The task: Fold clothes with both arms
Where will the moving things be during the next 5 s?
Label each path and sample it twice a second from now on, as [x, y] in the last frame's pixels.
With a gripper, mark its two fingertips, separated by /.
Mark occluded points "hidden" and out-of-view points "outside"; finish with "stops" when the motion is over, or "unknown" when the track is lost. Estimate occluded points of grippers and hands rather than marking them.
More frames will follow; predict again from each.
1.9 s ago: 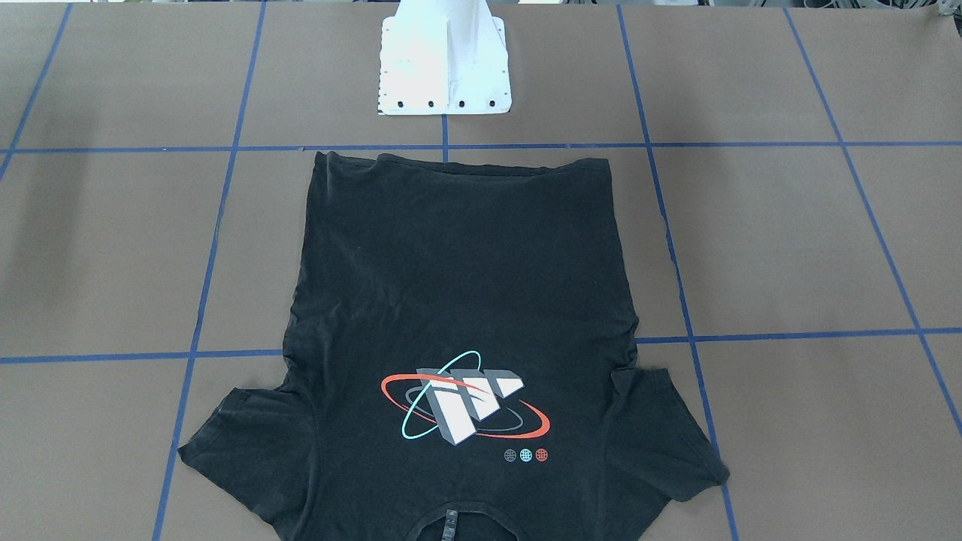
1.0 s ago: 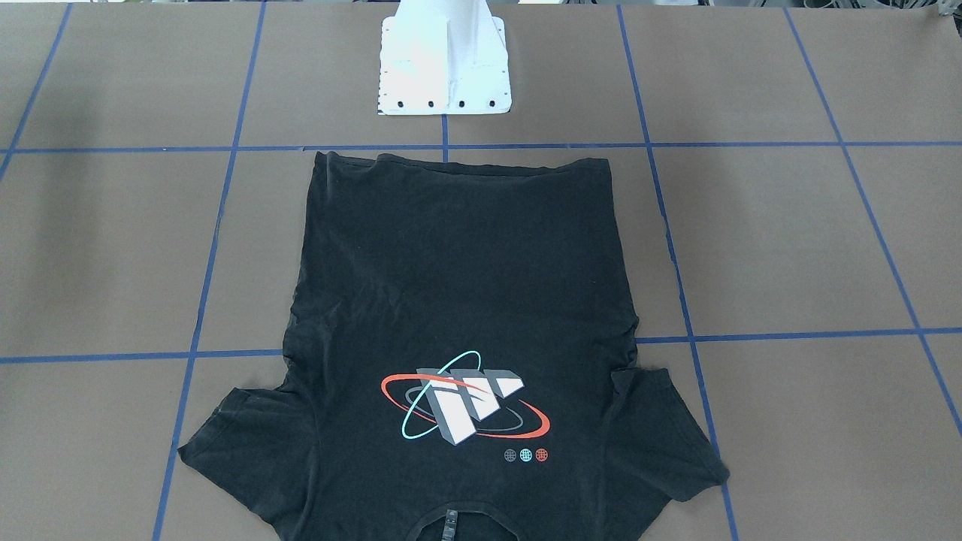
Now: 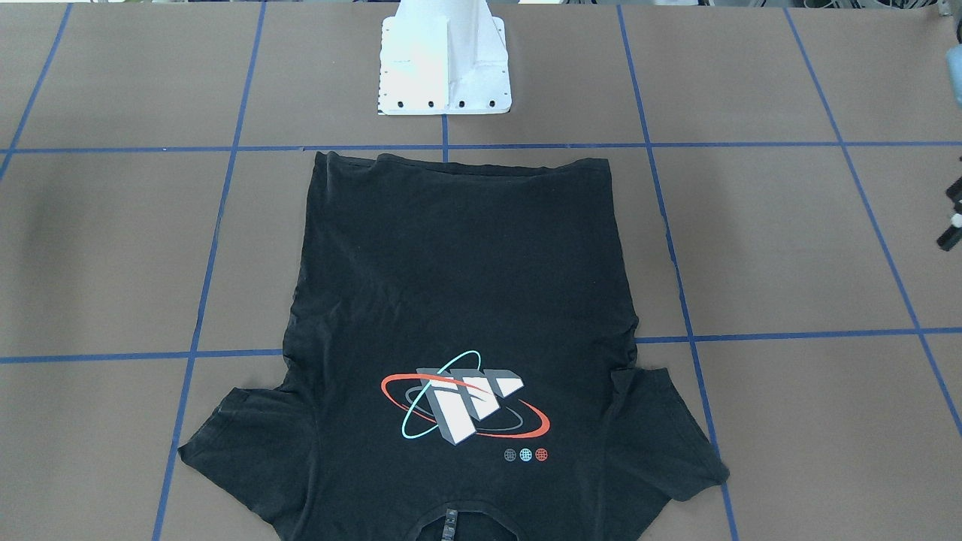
robot's left gripper: outside/[950, 250] [943, 362]/[863, 326] [848, 423]/[778, 396] [825, 437]/[758, 411] [817, 436]/[750, 409] [815, 436]/[748, 409] stops
robot's right gripper: outside outside [108, 391]/[37, 403] [176, 443]/[113, 450] [203, 456]/[151, 460] [208, 454]/[175, 456] [198, 454]/[182, 456] [194, 460]/[194, 460] [235, 474]/[235, 474] [313, 476]/[312, 476] [368, 488]/[367, 488]

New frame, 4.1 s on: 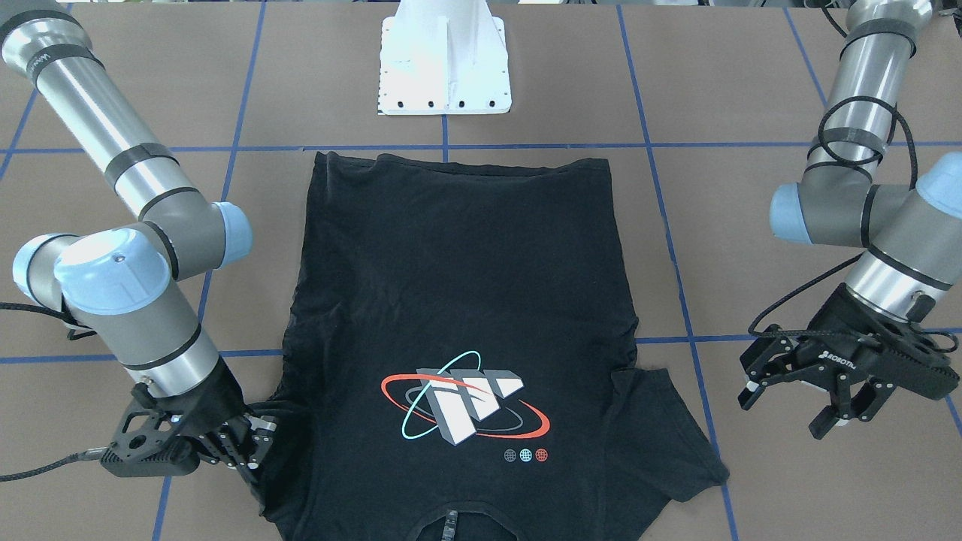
robot's left gripper: [810, 434]/[744, 406] [809, 433]/[742, 406] [808, 433]/[742, 406] [809, 433]/[742, 406] [807, 434]/[741, 406] [804, 460]/[736, 439] [790, 482]/[723, 467] [778, 495]/[714, 483] [754, 489]/[703, 479] [733, 486]/[705, 480] [736, 487]/[709, 481]
robot's right gripper: [255, 476]/[255, 476] [330, 478]/[329, 478] [372, 489]/[371, 489] [383, 485]/[372, 482] [401, 492]/[345, 485] [295, 493]/[223, 494] [171, 405]/[96, 417] [156, 392]/[82, 404] stops

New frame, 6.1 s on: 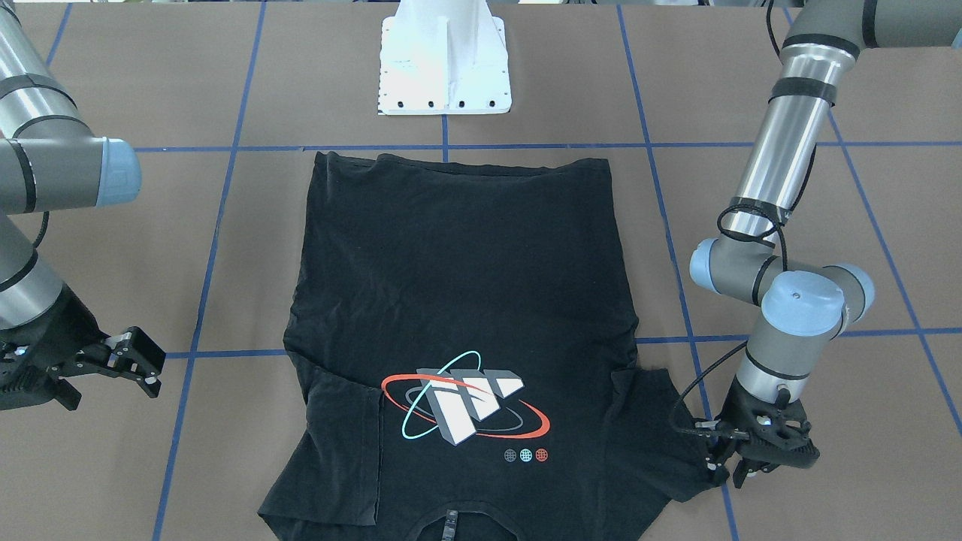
robot's left gripper: [734, 483]/[711, 478] [729, 481]/[712, 477] [717, 479]/[716, 479] [716, 488]/[715, 487] [686, 473]/[685, 473] [575, 440]/[574, 440] [549, 447]/[548, 447] [568, 451]/[528, 449] [607, 380]/[543, 364] [631, 292]/[575, 271] [633, 227]/[585, 210]
robot's right gripper: [156, 392]/[81, 404] [156, 392]/[81, 404] [157, 392]/[82, 404] [158, 393]/[83, 405] [158, 392]/[84, 403] [158, 390]/[83, 402] [159, 390]/[84, 402] [162, 389]/[88, 401] [189, 346]/[120, 354] [240, 247]/[179, 252] [293, 161]/[236, 160]

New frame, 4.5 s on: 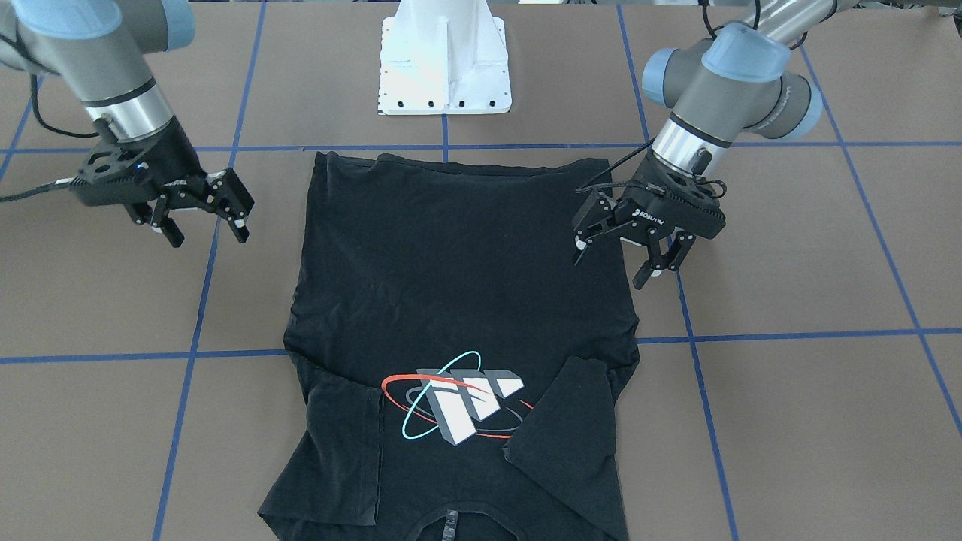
robot's left gripper: [633, 286]/[578, 265] [632, 223]/[584, 206] [637, 196]/[592, 184] [627, 172]/[583, 163] [614, 166]/[581, 160] [609, 167]/[586, 162] [597, 165]/[597, 165] [599, 163]/[596, 163] [616, 166]/[590, 162] [613, 168]/[590, 164] [605, 167]/[596, 166]
robot's right gripper: [245, 239]/[184, 243] [297, 158]/[240, 157] [317, 142]/[263, 142] stops

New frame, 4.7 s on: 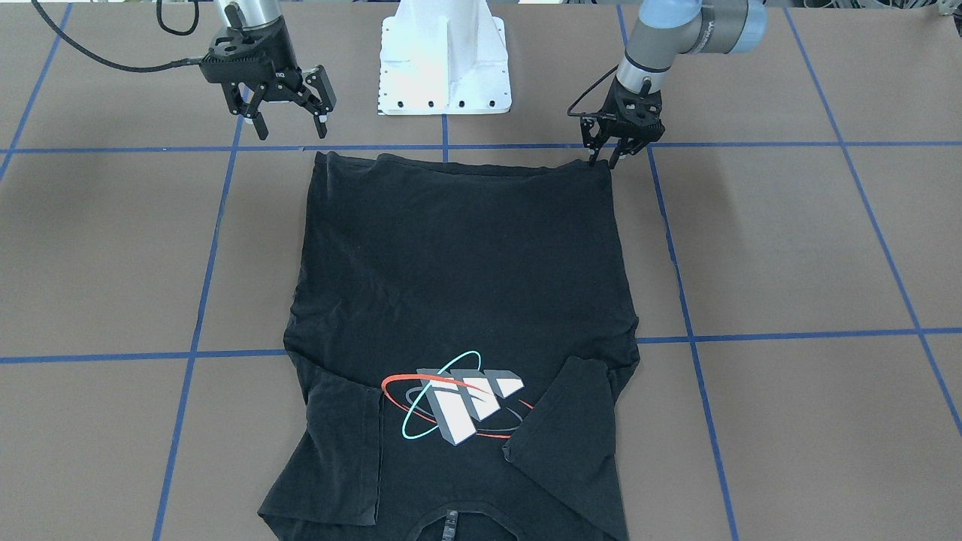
robot's right gripper: [322, 137]/[268, 139] [321, 138]/[267, 139] [324, 138]/[270, 139] [343, 146]/[293, 146] [352, 171]/[306, 172] [346, 175]/[307, 176] [343, 174]/[311, 175] [339, 167]/[305, 168] [339, 151]/[308, 151] stops

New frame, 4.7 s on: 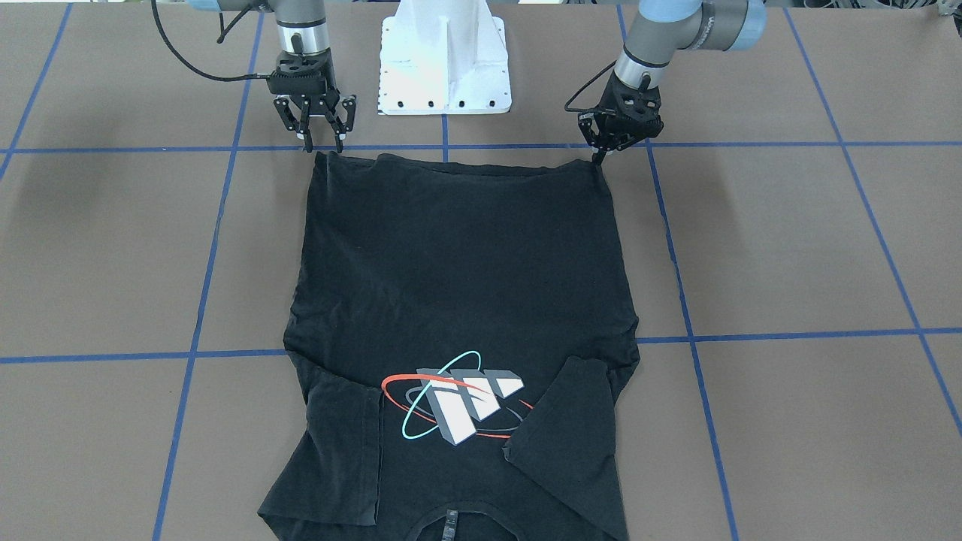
black printed T-shirt: [457, 359] [457, 359] [457, 359] [457, 359] [456, 356] [456, 353] [456, 342] [457, 307] [455, 301] [454, 312] [453, 341]
robot's left gripper: [595, 163]/[595, 163] [595, 163]/[595, 163] [595, 162]/[595, 162] [595, 162]/[594, 162] [594, 162]/[594, 162] [587, 147]/[587, 147] [584, 107]/[584, 107] [596, 73]/[595, 73] [585, 79]/[585, 79] [579, 155]/[578, 155] [613, 236]/[613, 236]
robot's right gripper: [339, 152]/[311, 152] [339, 154]/[311, 154] [338, 157]/[313, 157] [340, 159]/[321, 159] [333, 160]/[333, 160] [334, 155]/[334, 155] [324, 116]/[323, 116] [320, 66]/[320, 66] [318, 56]/[317, 56] [308, 82]/[307, 82] [300, 131]/[300, 131]

